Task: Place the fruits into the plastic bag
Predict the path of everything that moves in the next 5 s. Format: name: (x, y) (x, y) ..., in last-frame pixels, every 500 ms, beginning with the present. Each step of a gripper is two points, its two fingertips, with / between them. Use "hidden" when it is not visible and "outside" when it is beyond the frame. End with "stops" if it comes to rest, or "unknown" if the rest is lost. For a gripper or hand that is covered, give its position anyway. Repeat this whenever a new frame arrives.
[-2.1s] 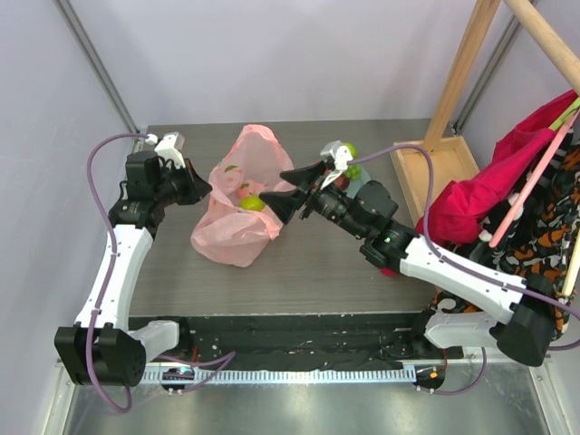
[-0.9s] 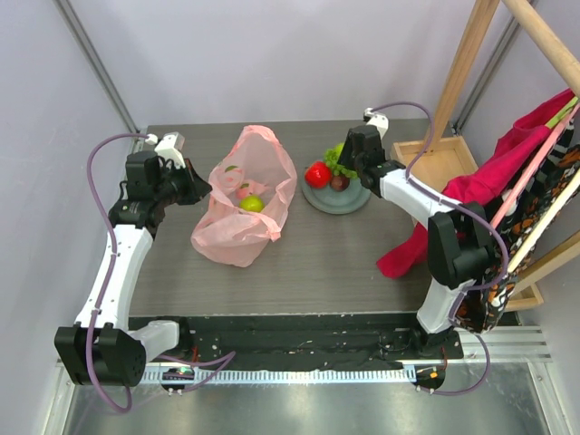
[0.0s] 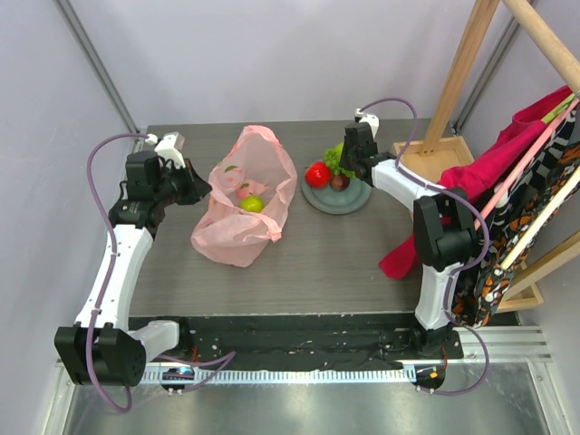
green grapes: (342, 164) (343, 167) (343, 168) (344, 151) (337, 139) (287, 154) (262, 174) (263, 190) hidden hidden hidden
green apple: (345, 153) (346, 150) hidden hidden hidden (389, 136) stops
robot's right gripper: (345, 160)/(353, 161) (347, 164)/(350, 164) (349, 165)/(349, 165) (353, 149)/(353, 149) (352, 121)/(352, 121) (299, 123)/(299, 123) (260, 160)/(260, 160) (258, 176)/(259, 176) (244, 211)/(246, 210) (237, 214)/(254, 205) (245, 204)/(262, 188)

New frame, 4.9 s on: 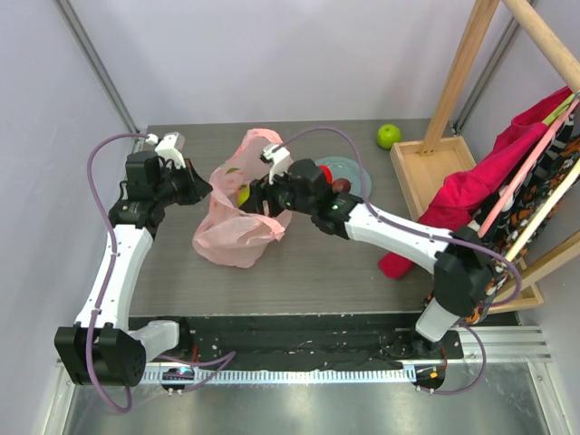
green apple: (389, 136) (389, 136) (389, 136) hidden (389, 136) hidden hidden hidden hidden (351, 166) (349, 168)
red garment: (480, 187) (480, 187) (481, 185) (484, 185) (484, 185) (482, 184) (482, 184) (483, 184) (485, 183) (488, 188) (491, 194)
robot's right gripper: (240, 208)/(256, 196) (262, 157)/(288, 146) (323, 110)/(349, 116) (358, 125)/(385, 132) (380, 125)/(406, 131) (379, 135)/(401, 138) (377, 133)/(403, 136) (380, 131)/(404, 134) (374, 134)/(397, 136) (342, 154)/(365, 155) (338, 164)/(363, 166)

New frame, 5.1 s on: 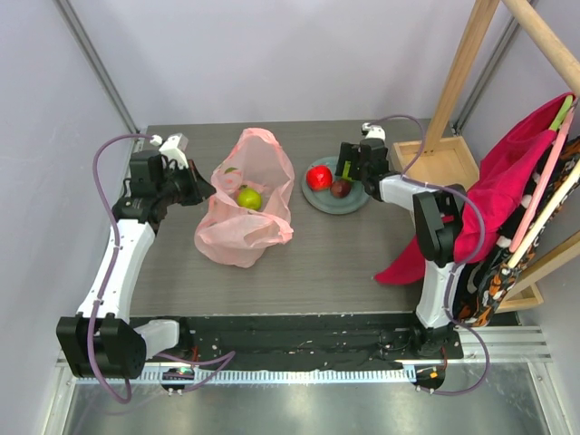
bright red fruit: (319, 178) (319, 178) (319, 178) (319, 178) (310, 177) (297, 170) (276, 169) (249, 178) (247, 202) (246, 207) hidden
red garment: (492, 196) (499, 204) (497, 200) (489, 194) (491, 195) (489, 193) (484, 190) stops
robot's right gripper: (338, 166)/(365, 168) (334, 153)/(363, 151) (313, 175)/(339, 165) (309, 179)/(333, 168) (307, 181)/(327, 171) (286, 168)/(309, 155) (260, 189)/(280, 172) (243, 184)/(265, 171) (240, 215)/(258, 201) (237, 225)/(259, 207) (233, 221)/(254, 202)

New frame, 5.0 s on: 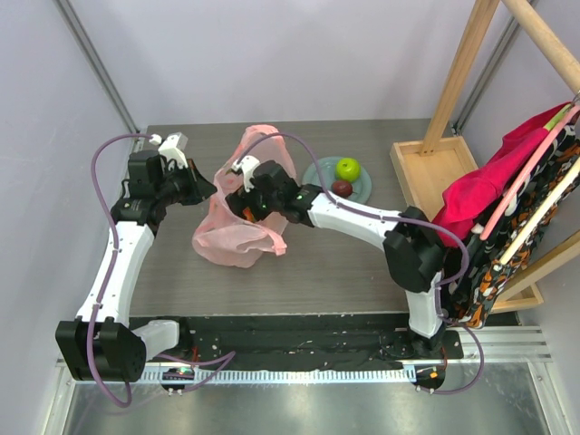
dark purple plum: (342, 188) hidden hidden (342, 188) hidden hidden (311, 190) (278, 174) hidden hidden hidden
red garment: (481, 191) (480, 192) (479, 192) (477, 187) (471, 183) (467, 180) (475, 189) stops
robot's right gripper: (233, 221)/(254, 202) (246, 208)/(268, 184) (307, 182)/(335, 177) (328, 177)/(354, 183) (330, 180)/(356, 186) (335, 185)/(356, 189) (308, 193)/(330, 190) (269, 170)/(287, 159) (247, 196)/(265, 186) (251, 210)/(275, 196) (249, 209)/(274, 195)

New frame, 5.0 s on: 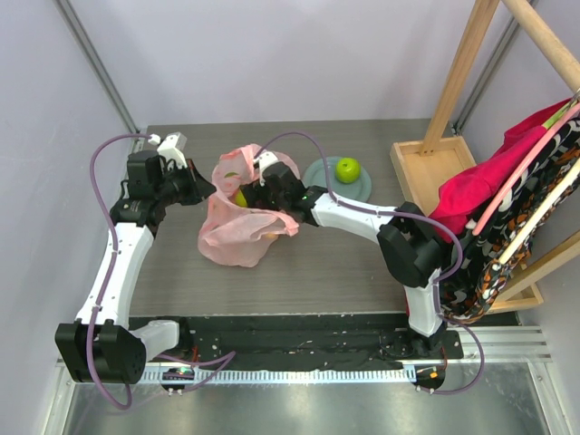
green apple: (347, 169) (347, 169) (347, 169) hidden hidden hidden (337, 179) (304, 148) (284, 164) (271, 182) (269, 192)
red garment: (477, 188) (476, 190) (476, 190) (475, 189) (467, 180) (463, 177) (472, 186) stops
robot's right gripper: (250, 209)/(275, 194) (243, 204)/(265, 185) (262, 183)/(287, 165) (328, 132)/(359, 139) (336, 158)/(364, 162) (338, 163)/(362, 167) (330, 171)/(351, 175) (303, 138)/(309, 139) (275, 167)/(280, 157) (256, 188)/(272, 171) (260, 191)/(280, 176)

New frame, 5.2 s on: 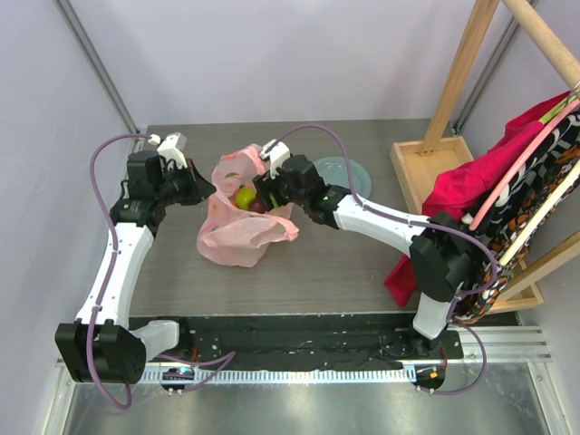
pink plastic bag: (246, 206) (247, 205) (248, 206) (247, 205) (247, 203) (243, 192) (243, 172) (264, 170) (263, 165) stops
green apple: (270, 194) (260, 199) (258, 201) (256, 202) (256, 202) (251, 198) (240, 196) (241, 212) stops
bright red fruit: hidden hidden hidden hidden hidden hidden (239, 206) (258, 194) (257, 194) hidden hidden
dark purple plum: (258, 205) hidden hidden hidden hidden (266, 195) hidden hidden hidden hidden hidden
yellow-green pear: (246, 198) (243, 197) (243, 197) (243, 197) (243, 197) (246, 184) (257, 162) (274, 165) hidden hidden hidden
round orange: (236, 205) hidden hidden hidden hidden hidden hidden (266, 176) stops
robot's left gripper: (214, 187)/(215, 187) (215, 187)/(215, 187) (215, 187)/(215, 187) (215, 187)/(215, 187) (215, 188)/(215, 188) (214, 184)/(214, 184) (197, 142)/(197, 142) (201, 143)/(201, 143) (179, 148)/(200, 137) (155, 145)/(185, 138) (152, 165)/(185, 160)
robot's right gripper: (259, 195)/(278, 180) (252, 207)/(271, 193) (249, 209)/(273, 192) (255, 197)/(281, 178) (260, 186)/(286, 169) (263, 145)/(263, 145) (261, 79)/(262, 79) (279, 98)/(279, 98) (267, 128)/(297, 112) (283, 144)/(317, 126) (318, 172)/(353, 161)

